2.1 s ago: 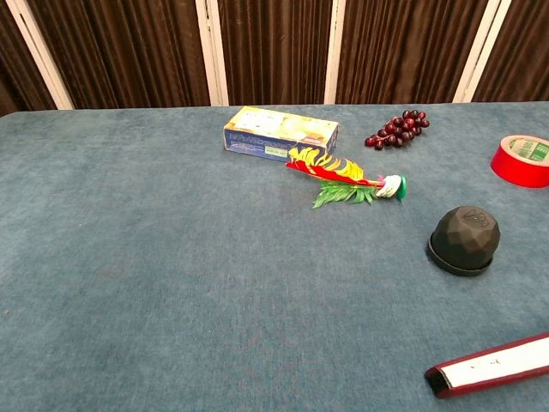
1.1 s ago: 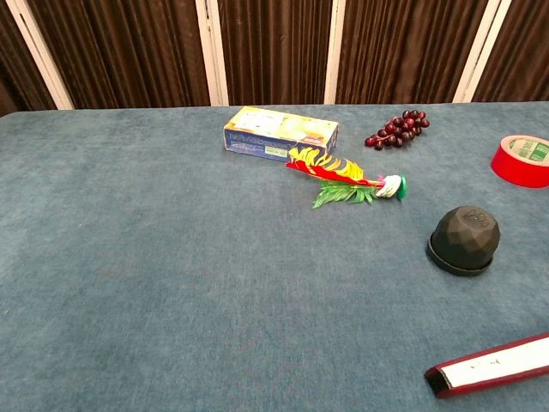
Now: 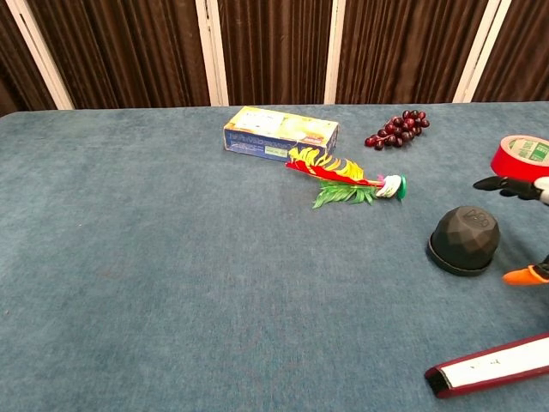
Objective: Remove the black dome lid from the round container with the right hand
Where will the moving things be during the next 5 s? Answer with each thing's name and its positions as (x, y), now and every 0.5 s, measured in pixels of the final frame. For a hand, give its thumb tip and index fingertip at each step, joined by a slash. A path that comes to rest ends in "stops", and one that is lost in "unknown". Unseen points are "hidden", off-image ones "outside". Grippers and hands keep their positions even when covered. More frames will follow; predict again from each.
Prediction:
black dome lid: (465, 238) (465, 238) (465, 237) (466, 235) (464, 230) (454, 216) (431, 198) (393, 126) (397, 84) (440, 100) (422, 109)
round black container base: (460, 252) (460, 252) (460, 252) (460, 251) (458, 245) (447, 232) (424, 216) (383, 150) (383, 109) (433, 118) (408, 130)
right robot hand: (504, 278)/(474, 185) (474, 280)/(445, 194) (462, 276)/(435, 195) (459, 275)/(434, 201) (457, 269)/(435, 209) (447, 257)/(427, 200) (424, 239)/(406, 177) (378, 165)/(382, 96) (379, 121)/(394, 52) (433, 143)/(417, 77) (408, 146)/(412, 82)

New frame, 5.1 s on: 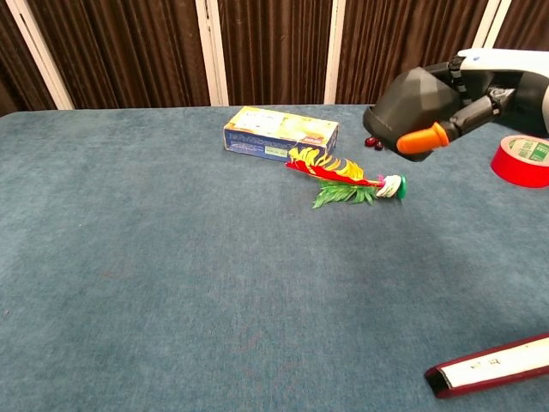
black dome lid: (414, 110) (434, 113) (445, 160) (443, 195) (445, 204) (443, 210) (438, 216) (436, 218) (439, 217) (442, 188) (486, 185)
round black container base: (399, 132) (421, 133) (438, 177) (438, 212) (439, 220) (439, 225) (435, 230) (432, 232) (432, 237) stops
right robot hand: (398, 145)/(409, 81) (421, 150)/(422, 86) (438, 201)/(423, 136) (437, 234)/(420, 175) (438, 242)/(421, 187) (437, 248)/(417, 191) (438, 248)/(414, 184) (441, 242)/(416, 173) (441, 235)/(418, 177) (443, 203)/(426, 150) (486, 199)/(469, 150)

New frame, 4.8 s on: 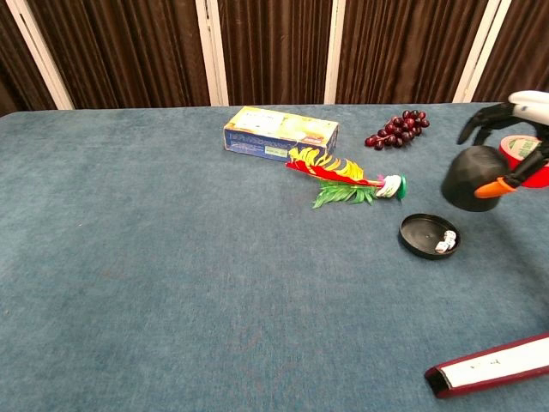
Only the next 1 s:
black dome lid: (475, 179) (502, 196) (504, 216)
right robot hand: (475, 193)/(458, 142) (503, 209)/(485, 161) (510, 227)/(481, 161)

